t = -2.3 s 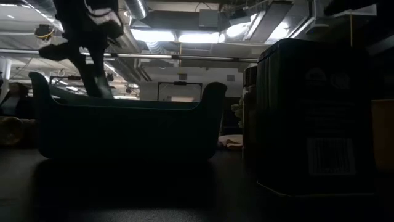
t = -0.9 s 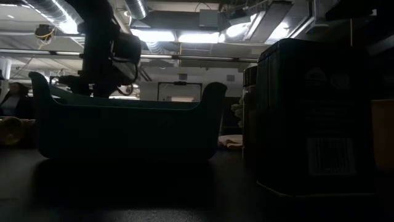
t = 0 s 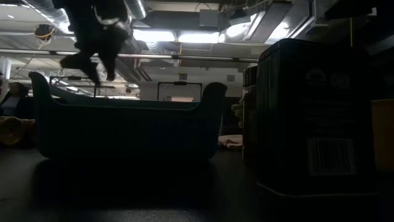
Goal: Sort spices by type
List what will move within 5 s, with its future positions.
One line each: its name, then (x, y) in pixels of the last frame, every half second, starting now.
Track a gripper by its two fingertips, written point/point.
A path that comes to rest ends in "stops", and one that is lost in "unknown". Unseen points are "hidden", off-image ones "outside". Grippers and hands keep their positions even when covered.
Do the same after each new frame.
black spice tin with barcode: (316, 118) (316, 118) (316, 118) (316, 118) (316, 118) (316, 118) (314, 117) (310, 80) (307, 34) (194, 29) (113, 56)
robot's left gripper: (103, 85)/(115, 78) (183, 8)/outside outside outside (263, 26)/outside (242, 64)/(268, 38) (265, 112)/(302, 101) (285, 96)/(313, 82) (282, 22)/outside (168, 1)/outside (111, 50)/(119, 48)
robot's right gripper: (365, 4)/(327, 17) outside/(326, 14) outside/(329, 15) outside/(332, 16) outside/(332, 17) outside/(332, 17) outside/(333, 18) stops

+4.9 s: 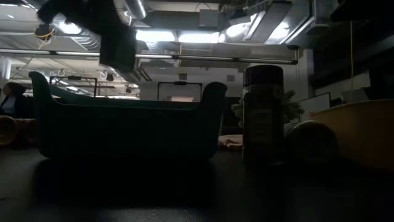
black spice tin with barcode: (118, 49) (97, 86) (100, 97) hidden hidden hidden hidden hidden hidden hidden hidden
robot's left gripper: (117, 38)/(125, 35) (97, 83)/(105, 82) (103, 95)/(112, 95) (103, 102)/(113, 103) (103, 105)/(114, 106) (104, 105)/(114, 106) (103, 104)/(118, 105) (118, 92)/(132, 95) (99, 91)/(105, 96) (28, 77)/(17, 81) outside

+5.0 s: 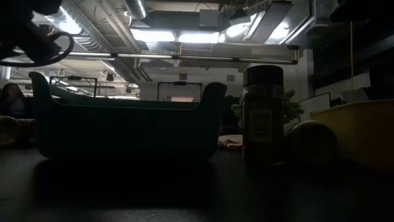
teal plastic bin: (127, 125) (127, 125) (127, 125) (127, 125) (127, 125) (127, 125) (132, 125) (138, 125) stops
orange spice jar with black cap: (3, 131) (3, 131) (5, 131) (3, 131) (0, 131) (1, 131) (1, 120) (1, 79) (20, 25) (160, 2) hidden
robot's left gripper: outside outside outside outside outside outside outside outside outside (174, 1)/outside outside
robot's right gripper: (375, 2)/(333, 20) (375, 2)/(333, 19) (375, 2)/(333, 19) (375, 2)/(333, 19) (375, 2)/(333, 19) (375, 3)/(333, 20) (375, 1)/(332, 18) (373, 1)/(331, 17) (350, 2)/(313, 9) outside outside

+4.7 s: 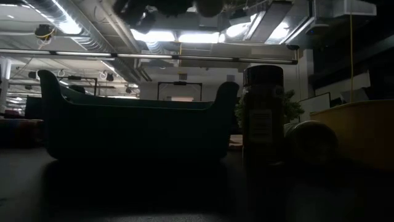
orange spice jar with black cap: (198, 1) hidden hidden hidden hidden hidden (231, 0) (227, 3) (225, 10) (227, 14) (227, 9)
robot's left gripper: outside outside outside outside outside outside outside outside outside (151, 17)/outside (180, 3)/outside
robot's right gripper: outside outside outside outside outside outside outside (226, 11)/outside (232, 36)/(227, 23) (233, 28)/(228, 26) (230, 2)/(226, 11)

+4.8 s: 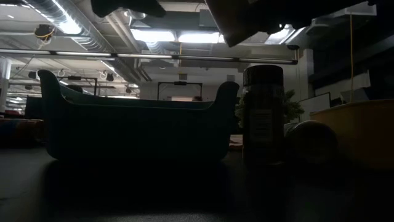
orange spice jar with black cap: (227, 11) (227, 6) (228, 2) (228, 0) (224, 1) (213, 10) (184, 49) (176, 79) (177, 93) (177, 106) (179, 106)
robot's left gripper: (166, 12)/outside outside outside outside outside outside (187, 46)/(199, 31) (180, 71)/(192, 59) (182, 98)/(195, 92) (184, 101)/(197, 94) (183, 104)/(200, 93)
robot's right gripper: (233, 19)/(229, 25) outside/(225, 0) outside outside/(224, 0) outside/(223, 6) outside/(239, 8) outside outside/(265, 13) (282, 25)/(259, 41) (293, 33)/(262, 50) (292, 48)/(262, 62)

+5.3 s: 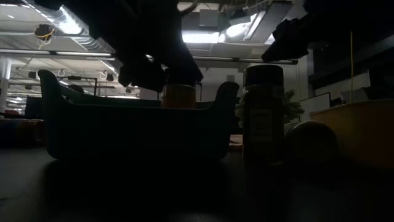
green herb jar with black cap: (263, 115) (263, 115) (263, 115) (263, 104) (261, 60) (243, 18) (210, 43) (190, 68) (191, 92) (192, 105) (194, 107)
robot's left gripper: (184, 94)/(201, 80) (185, 84)/(201, 66) (186, 75)/(201, 53) (185, 62)/(198, 36) (178, 36)/(188, 3) (175, 25)/outside stops
robot's right gripper: (285, 44)/(260, 61) (272, 67)/(252, 81) (258, 88)/(242, 96) (256, 76)/(244, 84) (252, 32)/(239, 46) outside/(225, 6) outside/(194, 15) (177, 41)/(181, 53) (175, 76)/(181, 82) (176, 77)/(182, 84) (187, 89)/(190, 91)

